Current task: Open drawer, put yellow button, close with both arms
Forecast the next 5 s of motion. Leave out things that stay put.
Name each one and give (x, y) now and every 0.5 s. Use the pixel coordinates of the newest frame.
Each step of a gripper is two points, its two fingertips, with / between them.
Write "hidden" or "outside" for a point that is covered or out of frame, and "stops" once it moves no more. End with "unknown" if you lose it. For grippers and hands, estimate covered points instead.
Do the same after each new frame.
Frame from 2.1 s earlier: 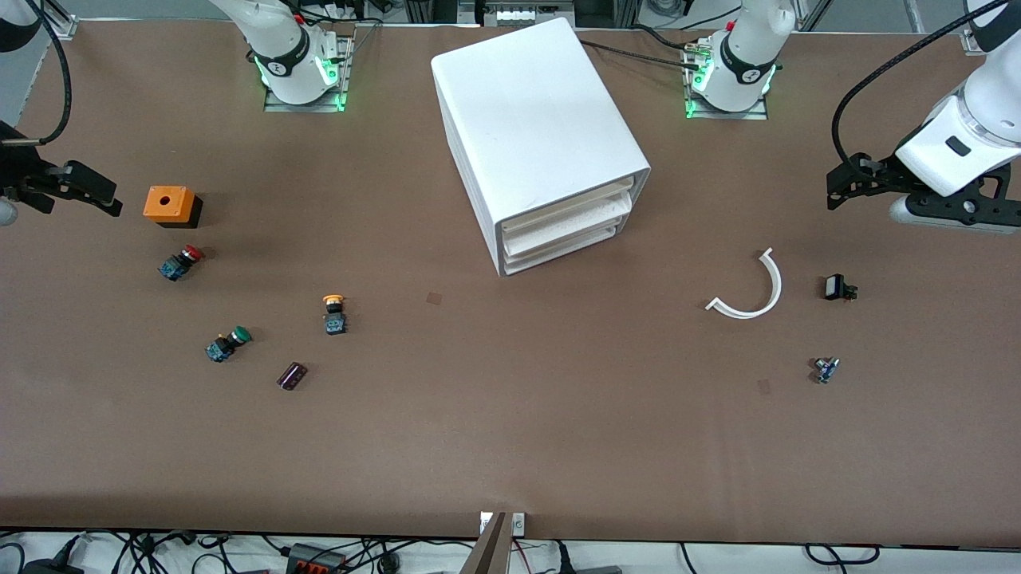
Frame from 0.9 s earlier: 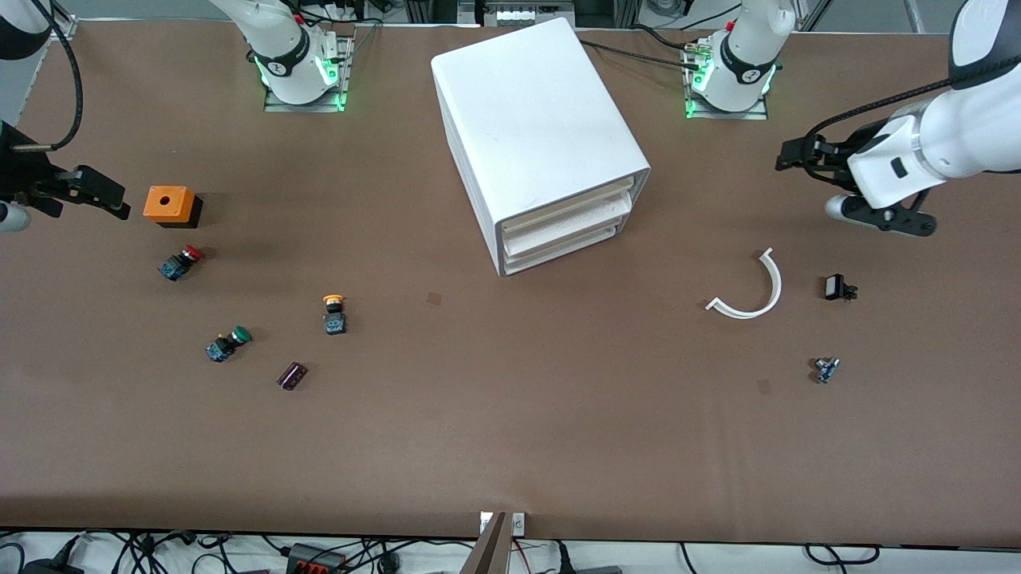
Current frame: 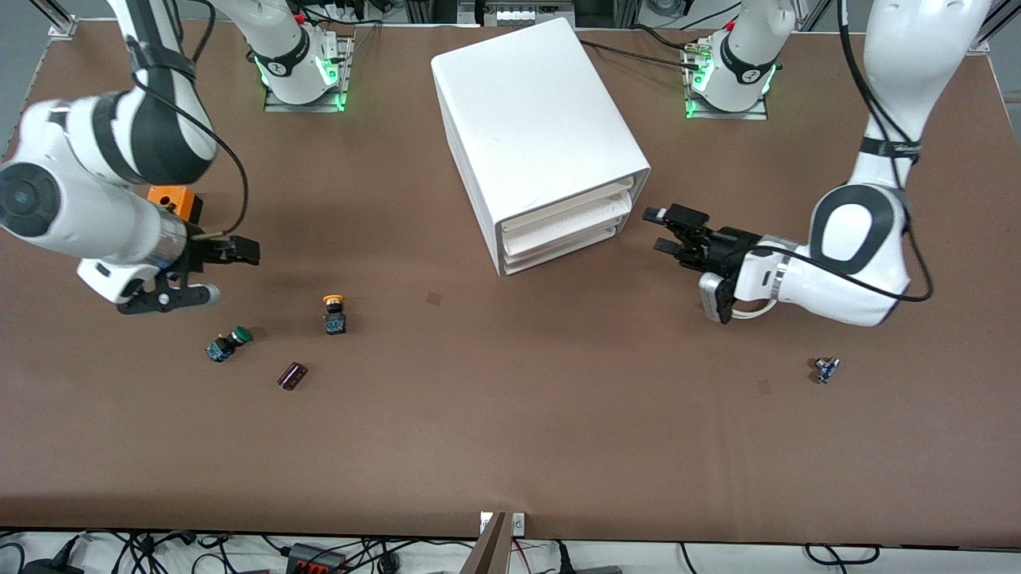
yellow push button: (335, 314) (335, 314) (335, 314) (335, 314) (335, 314) (335, 314) (335, 314) (332, 322) (333, 333) (384, 320) (460, 292)
white drawer: (542, 159) (542, 159) (542, 159) (543, 160) (557, 189) (571, 216) stops
robot's left gripper: (643, 214)/(652, 243) (602, 200)/(605, 221) (590, 188)/(592, 201) (590, 193)/(591, 197) (610, 226)/(611, 230) (629, 259)/(629, 267) (645, 261)/(649, 284) (669, 265)/(688, 283) (717, 279)/(760, 294) (773, 330)/(824, 341) (783, 342)/(834, 352)
robot's right gripper: (202, 267)/(253, 261) (251, 301)/(298, 292) (284, 309)/(328, 299) (299, 315)/(341, 305) (307, 315)/(346, 306) (313, 316)/(347, 309) (318, 315)/(345, 309) (323, 319)/(341, 315) (307, 340)/(328, 334) (364, 325)/(387, 314) (451, 291)/(473, 277)

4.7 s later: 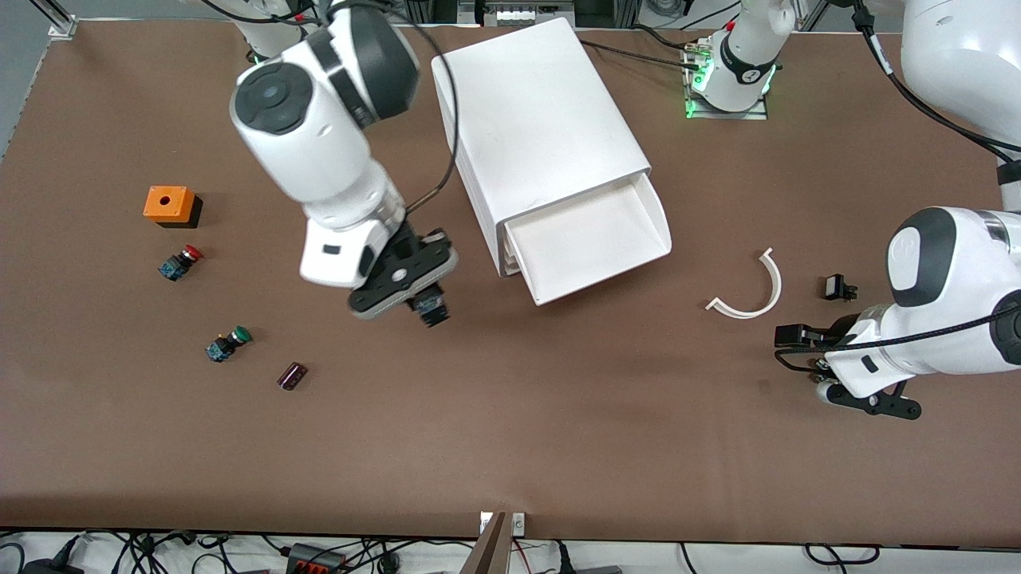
yellow push button: (429, 305) (490, 280) (540, 260) (565, 249) (582, 245) stops
robot's left gripper: (777, 341)/(829, 352) (786, 341)/(835, 349) (781, 332)/(829, 340) (780, 328)/(828, 337) (780, 328)/(828, 336) (779, 327)/(828, 335) (781, 327)/(830, 335) (781, 327)/(830, 335) (772, 332)/(821, 332) (713, 331)/(760, 321) (633, 319)/(678, 304)
robot's right gripper: (416, 305)/(439, 292) (475, 283)/(497, 271) (524, 261)/(547, 252) (551, 250)/(572, 241) (568, 247)/(589, 239) (572, 246)/(593, 238) (566, 250)/(593, 239) (557, 250)/(606, 232) (520, 258)/(575, 243) (400, 299)/(458, 288) (271, 323)/(331, 317)

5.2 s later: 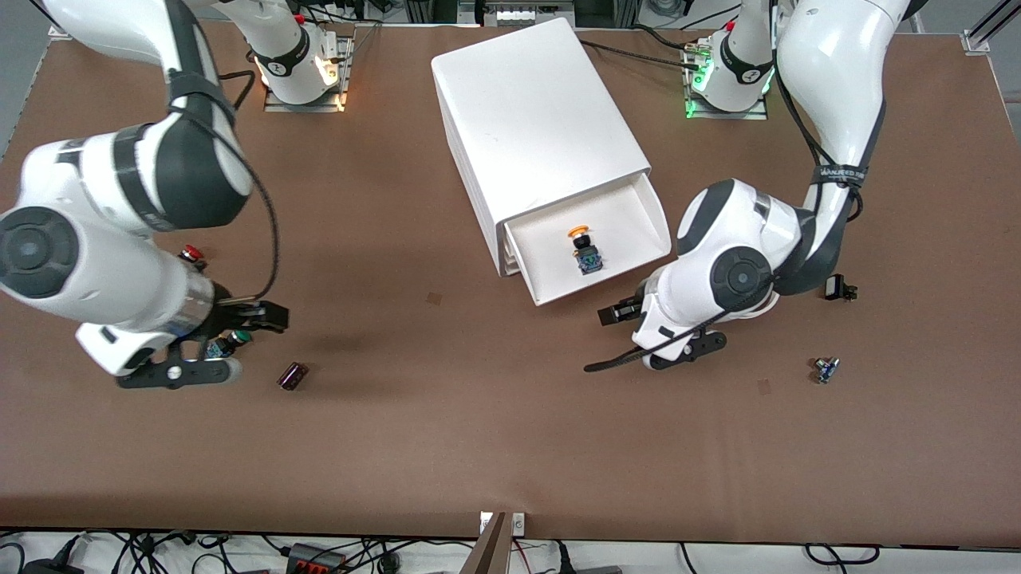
yellow push button: (585, 250) (578, 234) (561, 203) (558, 195) stops
white drawer: (573, 218) (563, 200) (546, 167) (542, 159) stops
robot's left gripper: (607, 314)/(652, 299) (583, 272)/(627, 259) (560, 238)/(605, 229) (558, 226)/(603, 218) (578, 243)/(625, 235) (707, 298)/(763, 299) (828, 256)/(895, 262) (834, 223)/(898, 226) (829, 205)/(892, 208) stops
robot's right gripper: (217, 330)/(277, 327) (146, 314)/(207, 317) (46, 274)/(111, 277) (31, 247)/(96, 250) (54, 228)/(115, 231) (62, 224)/(123, 227) (61, 212)/(122, 214) (61, 211)/(121, 214) (63, 212)/(124, 214) (57, 210)/(119, 212) (53, 206)/(116, 209)

